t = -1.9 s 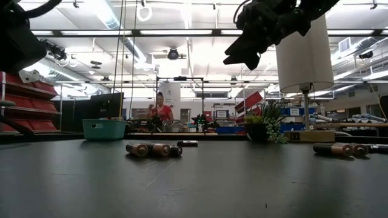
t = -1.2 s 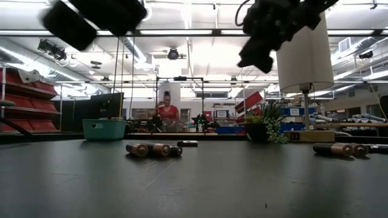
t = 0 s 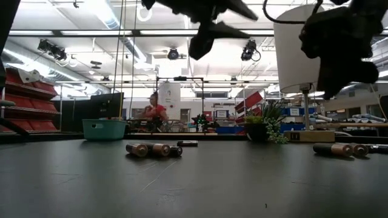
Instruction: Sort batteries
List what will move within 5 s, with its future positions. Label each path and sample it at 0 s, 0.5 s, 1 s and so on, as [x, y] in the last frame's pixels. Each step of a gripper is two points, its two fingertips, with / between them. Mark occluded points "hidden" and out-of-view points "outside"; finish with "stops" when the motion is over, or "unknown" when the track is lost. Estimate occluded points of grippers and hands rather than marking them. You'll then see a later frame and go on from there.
black and silver battery: [360, 148] [360, 148] [360, 148] [360, 148] [356, 148] [327, 141] [283, 106] [266, 67] hidden hidden hidden
left gripper: [252, 36]/[258, 19] [263, 11]/[262, 0] outside outside outside outside [261, 7]/[260, 0] [262, 11]/[261, 0] [269, 1]/[267, 0] outside outside
right gripper: [324, 99]/[318, 90] [347, 122]/[337, 114] [352, 141]/[341, 135] [350, 148]/[340, 144] [347, 150]/[341, 146] [320, 143]/[316, 140] [277, 108]/[275, 104] [258, 41]/[257, 39] [253, 0]/[254, 0] outside outside

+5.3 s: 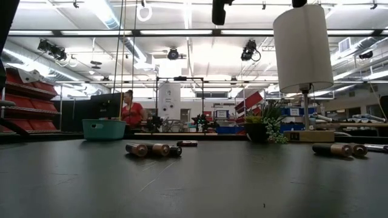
black and silver battery: hidden hidden hidden hidden [139, 73] [114, 106] [109, 119] hidden hidden hidden hidden
left gripper: outside outside outside outside [138, 75]/[142, 73] [112, 107]/[116, 106] [107, 121]/[112, 120] [104, 125]/[112, 125] [105, 113]/[118, 112] [156, 74]/[162, 68] [182, 49]/[186, 38]
right gripper: outside outside outside outside outside outside outside outside [249, 2]/[251, 0] [308, 78]/[302, 68] [377, 111]/[371, 105]

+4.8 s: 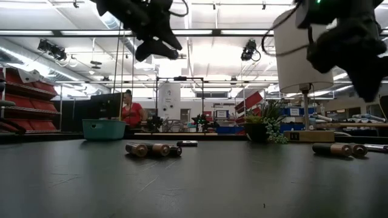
left gripper: [178, 58]/[182, 49] [189, 35]/[192, 22] [186, 31]/[190, 18] [186, 30]/[190, 16] [185, 30]/[189, 16] [184, 31]/[188, 16] [182, 30]/[186, 16] [182, 28]/[185, 14] [183, 27]/[187, 13] [185, 25]/[188, 10] [185, 24]/[189, 9]
right gripper: [369, 102]/[360, 96] [387, 124]/[387, 119] outside outside outside outside outside outside [381, 133]/[369, 129] [386, 141]/[381, 136] outside

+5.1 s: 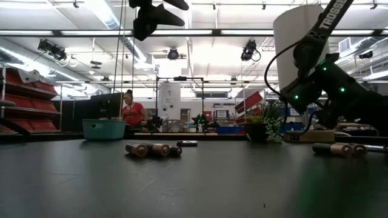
black and silver battery: hidden hidden hidden hidden hidden [344, 126] [262, 89] [216, 58] [206, 47] [197, 35] [192, 30]
left gripper: [185, 24]/[189, 8] [185, 22]/[188, 6] [184, 21]/[188, 4] [184, 20]/[187, 2] [184, 20]/[187, 2] [184, 22]/[188, 5] [183, 30]/[188, 15] [177, 46]/[183, 32] [185, 44]/[190, 28] [192, 43]/[197, 23] [198, 39]/[200, 25]
right gripper: outside outside outside outside [387, 140]/[387, 137] [339, 127]/[336, 124] [262, 91]/[260, 87] [215, 60]/[215, 55] [207, 49]/[206, 43] [198, 38]/[198, 32] [195, 34]/[195, 27]

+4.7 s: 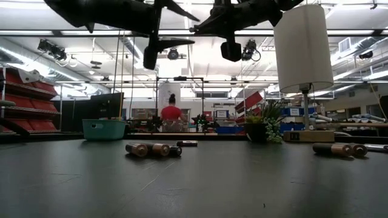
black and silver battery: [192, 30] [193, 30] [186, 41] [138, 77] [107, 108] [105, 119] hidden hidden hidden hidden hidden
left gripper: [195, 42]/[200, 21] [200, 36]/[201, 29] [189, 45]/[191, 39] [139, 79]/[142, 75] [106, 109]/[110, 107] [102, 122]/[108, 122] [99, 125]/[110, 124] [110, 106]/[121, 104] [141, 67]/[147, 61] [168, 52]/[172, 43] [181, 57]/[185, 47]
right gripper: [194, 33]/[194, 27] [196, 34]/[196, 27] [198, 29]/[197, 16] [209, 39]/[209, 27] [215, 40]/[215, 29] [214, 33]/[214, 22] [214, 32]/[214, 21] [222, 45]/[220, 35] [236, 76]/[231, 70] [245, 98]/[239, 94] [252, 102]/[246, 99]

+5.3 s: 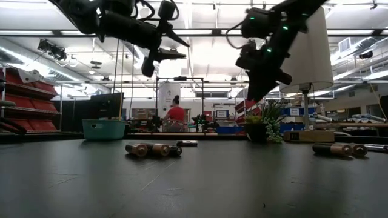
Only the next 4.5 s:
left gripper: [186, 56]/[190, 47] [183, 67]/[186, 58] [182, 61]/[185, 52] [186, 46]/[189, 37] [190, 35]/[192, 26] [190, 33]/[193, 24] [190, 32]/[193, 23] [190, 33]/[193, 23] stops
right gripper: [255, 104]/[248, 101] [273, 124]/[267, 119] [269, 105]/[262, 101] [260, 111]/[252, 109] [259, 103]/[252, 101] [263, 104]/[257, 101] [266, 104]/[259, 101] [261, 106]/[253, 103] [266, 122]/[256, 118] [269, 129]/[258, 126]

